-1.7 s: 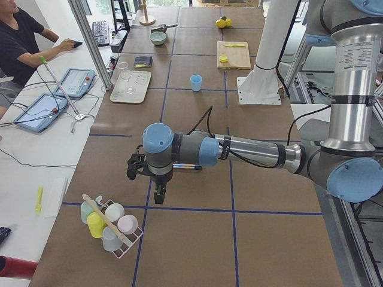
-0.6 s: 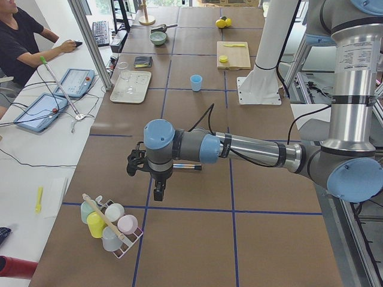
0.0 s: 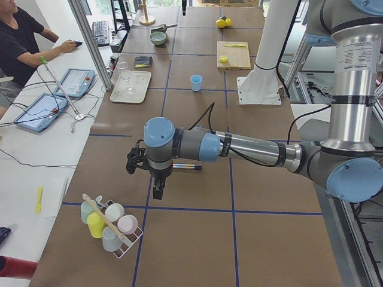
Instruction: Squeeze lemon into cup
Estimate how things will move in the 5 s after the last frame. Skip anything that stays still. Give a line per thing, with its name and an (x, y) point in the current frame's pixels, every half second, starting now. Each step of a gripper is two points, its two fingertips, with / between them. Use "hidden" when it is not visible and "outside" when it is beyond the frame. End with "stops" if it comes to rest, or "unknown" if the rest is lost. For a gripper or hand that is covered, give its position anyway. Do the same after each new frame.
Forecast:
robot's left gripper: (159, 195)/(164, 174) (156, 187)/(161, 166) (155, 180)/(161, 160) (155, 177)/(162, 157) stops
robot's right gripper: (185, 18)/(186, 13) (194, 32)/(194, 27) (210, 44)/(210, 38) (220, 54)/(220, 48) (222, 60)/(222, 53) (224, 61)/(224, 54) stops

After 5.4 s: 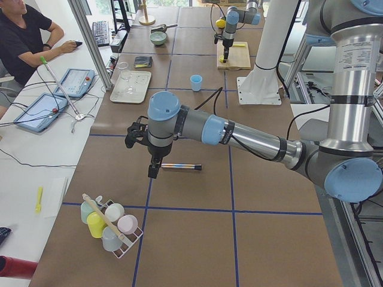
yellow lemon half: (223, 59) (223, 58) (222, 56) (222, 54) (219, 53) (213, 52) (207, 54) (202, 61) (197, 68) (193, 74) hidden
robot's right gripper: (225, 62)/(225, 57) (224, 62)/(225, 58) (224, 61)/(224, 57) (224, 59)/(224, 54) (222, 56)/(222, 52) (217, 56)/(218, 52) (207, 61)/(209, 57) (197, 73)/(199, 68) (195, 77)/(197, 72) stops

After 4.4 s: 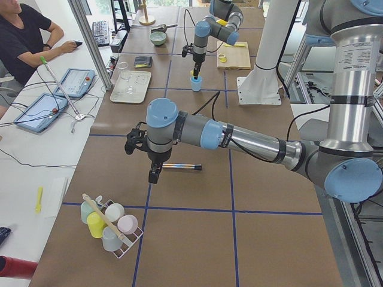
robot's left gripper: (155, 180)/(161, 160) (154, 181)/(161, 161) (153, 179)/(159, 159) (158, 167)/(162, 148) (159, 152)/(161, 135) (163, 164)/(165, 147) (168, 174)/(170, 159) (173, 173)/(175, 158) (175, 174)/(177, 160) stops
robot's right gripper: (196, 79)/(198, 74) (196, 79)/(198, 72) (193, 73)/(195, 65) (186, 53)/(186, 45) (178, 31)/(178, 25) (178, 15)/(176, 10) (181, 14)/(179, 9) stops

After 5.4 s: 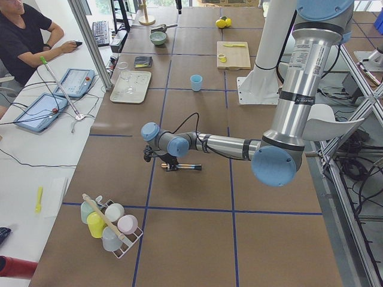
steel muddler with black tip: (182, 166) (179, 157) (175, 137) (171, 115) (169, 94) (170, 74) (171, 56) (182, 58) (190, 60) (189, 63) (191, 68)
robot's left gripper: (177, 170)/(177, 165) (174, 161)/(175, 156) (162, 136)/(164, 132) (162, 108)/(164, 104) (165, 81)/(168, 78) (167, 61)/(170, 57) (168, 49)/(172, 46) (181, 55)/(184, 51) (187, 58)/(190, 55) (186, 61)/(189, 58) (187, 67)/(190, 64)
robot's right gripper: (181, 14)/(179, 9) (181, 14)/(179, 9) (181, 14)/(179, 9) (183, 14)/(181, 9) (186, 10)/(185, 6) (191, 3)/outside (188, 4)/outside stops

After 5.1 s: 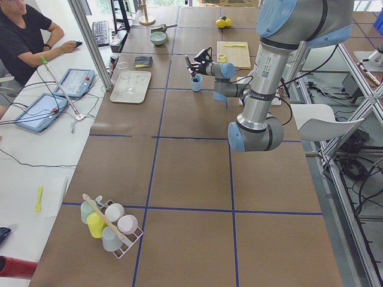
steel muddler with black tip: (191, 69) (193, 71) (188, 69) (183, 65) (179, 65) (181, 76) (185, 99) (188, 123) (188, 140) (188, 153) (187, 155)
robot's left gripper: (188, 68)/(191, 65) (190, 70)/(192, 67) (189, 63)/(192, 61) (181, 52)/(184, 49) (175, 66)/(178, 63) (180, 79)/(182, 76) (181, 98)/(181, 94) (184, 125)/(185, 121) (183, 151)/(184, 147) (182, 157)/(183, 154) (181, 158)/(182, 154)

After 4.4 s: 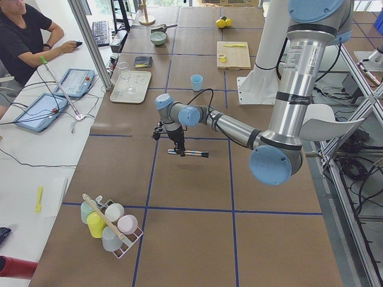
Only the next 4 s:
robot's left gripper: (183, 157)/(184, 153) (182, 158)/(182, 154) (179, 159)/(181, 149) (160, 159)/(164, 144) (145, 181)/(154, 163) (161, 206)/(168, 186) (167, 209)/(173, 188) (163, 206)/(169, 185) (160, 205)/(166, 184)

